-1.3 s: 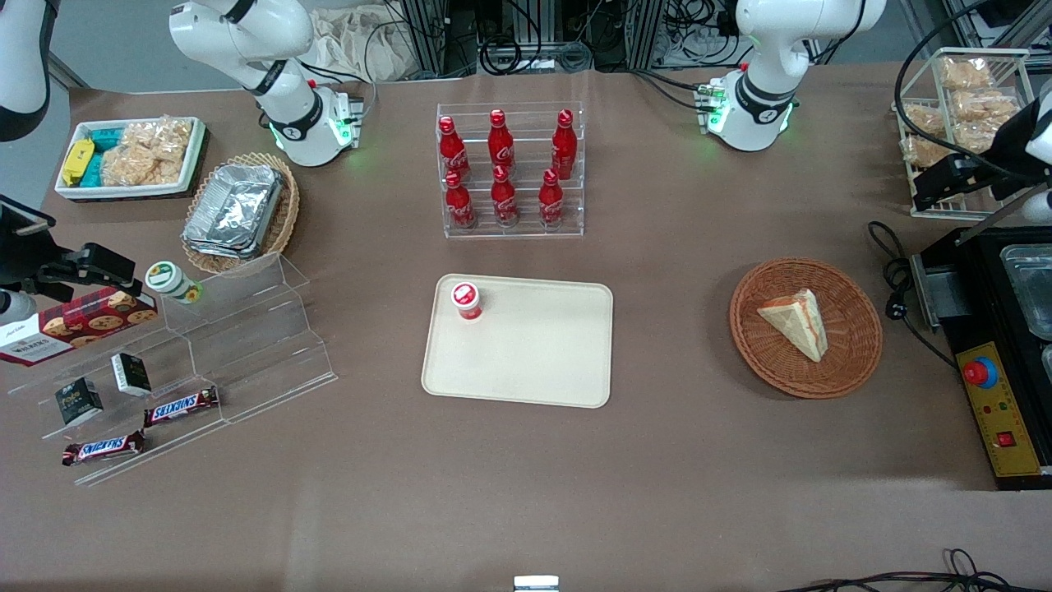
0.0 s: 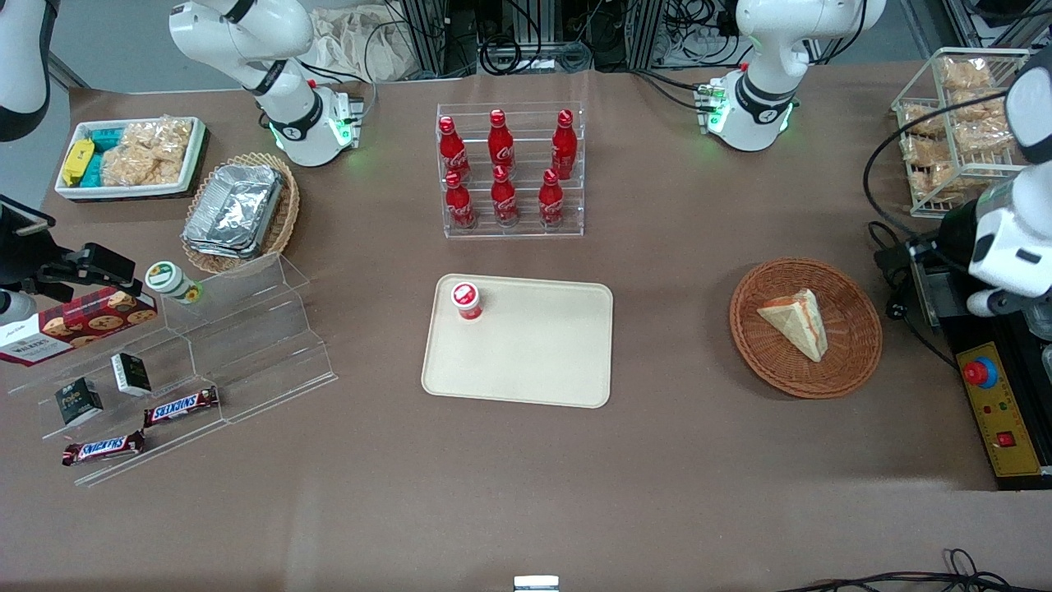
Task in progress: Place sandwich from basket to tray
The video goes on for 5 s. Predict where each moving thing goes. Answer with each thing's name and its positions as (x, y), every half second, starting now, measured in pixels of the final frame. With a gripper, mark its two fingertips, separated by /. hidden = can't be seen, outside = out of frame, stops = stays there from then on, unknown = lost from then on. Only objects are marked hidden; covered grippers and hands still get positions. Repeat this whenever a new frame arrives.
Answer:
triangular wrapped sandwich: (796, 322) (796, 322) (796, 322) (796, 322) (800, 321) (810, 314) (765, 300) (721, 286) hidden hidden hidden
gripper: (881, 272)/(937, 252) (841, 312)/(883, 286) (805, 329)/(841, 304) (783, 342)/(815, 318) (790, 337)/(806, 326) (828, 324)/(836, 319) (831, 273)/(843, 267) (722, 255)/(735, 252) (631, 290)/(642, 288) (588, 317)/(597, 317) (587, 333)/(596, 332)

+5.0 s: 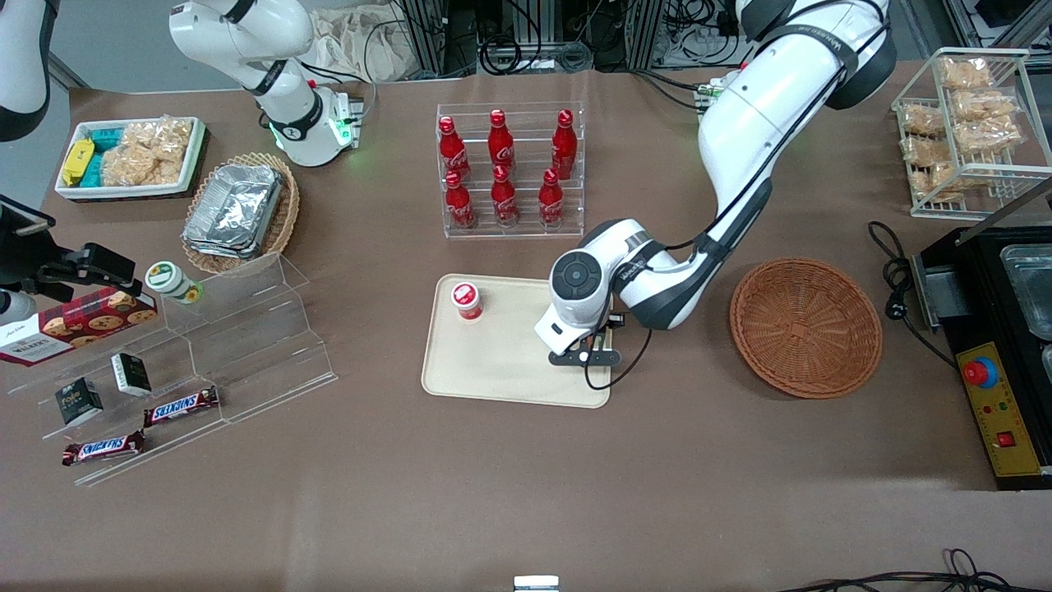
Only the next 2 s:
gripper: (587, 333)/(596, 333) (573, 336)/(606, 336) (579, 356)/(626, 345) (661, 360)/(711, 337) (769, 315)/(829, 298)

